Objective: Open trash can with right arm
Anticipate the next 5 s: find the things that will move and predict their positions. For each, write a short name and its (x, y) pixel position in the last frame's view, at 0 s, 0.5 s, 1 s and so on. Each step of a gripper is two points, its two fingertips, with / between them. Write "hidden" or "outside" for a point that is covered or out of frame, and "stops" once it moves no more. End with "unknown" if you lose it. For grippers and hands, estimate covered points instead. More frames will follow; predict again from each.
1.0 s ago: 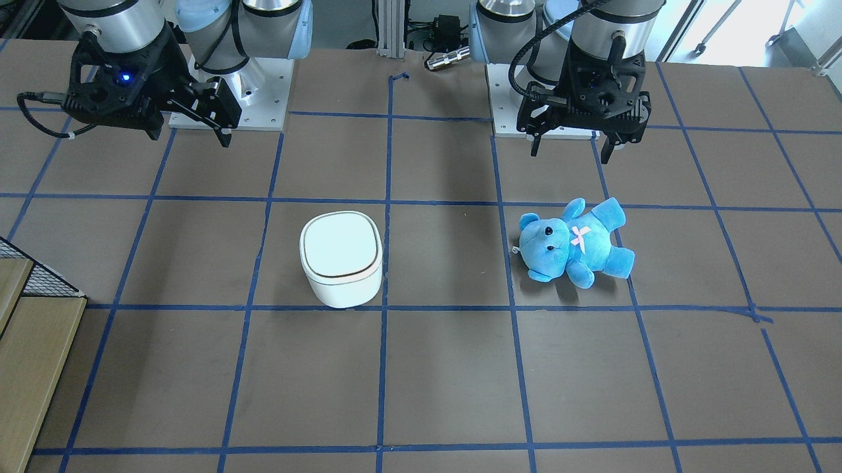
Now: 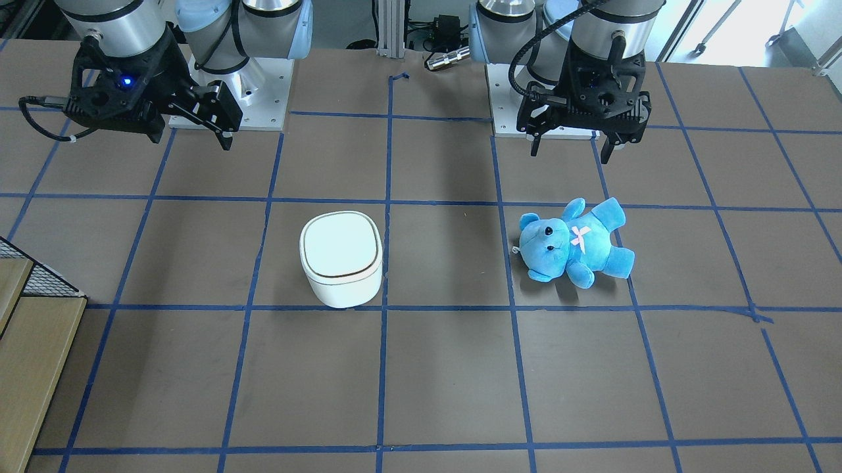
robot's right gripper: (225, 145)/(161, 137) (226, 145)/(162, 137) (226, 145)/(162, 137) (227, 146)/(162, 138) (227, 145)/(163, 138) (227, 145)/(163, 137) (229, 148)/(169, 142) (223, 161)/(182, 157) (225, 179)/(225, 179) (275, 209)/(275, 209) (303, 232)/(303, 232)

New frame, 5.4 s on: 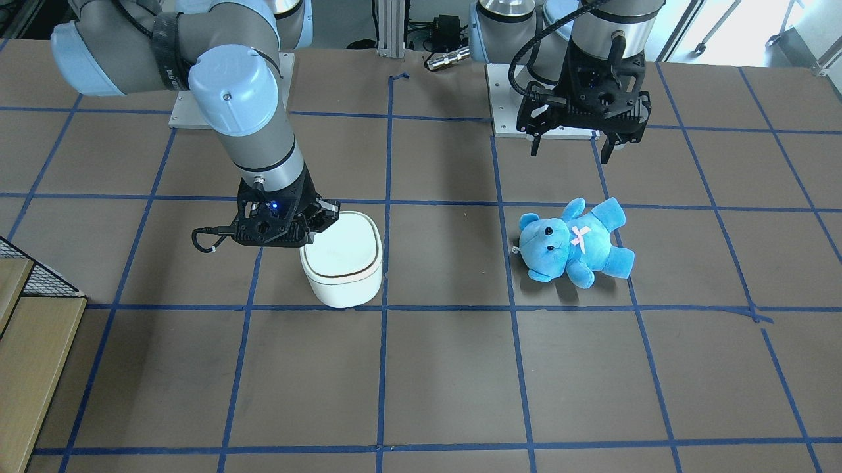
robot's right gripper: (307, 238)/(306, 238) (309, 241)/(309, 241) (309, 240)/(309, 240) (310, 241)/(310, 241) (311, 243)/(310, 243) (308, 242)/(308, 242) (306, 235)/(292, 234) (280, 216)/(222, 209) (240, 180)/(176, 174) (238, 161)/(173, 155) (238, 157)/(174, 150)

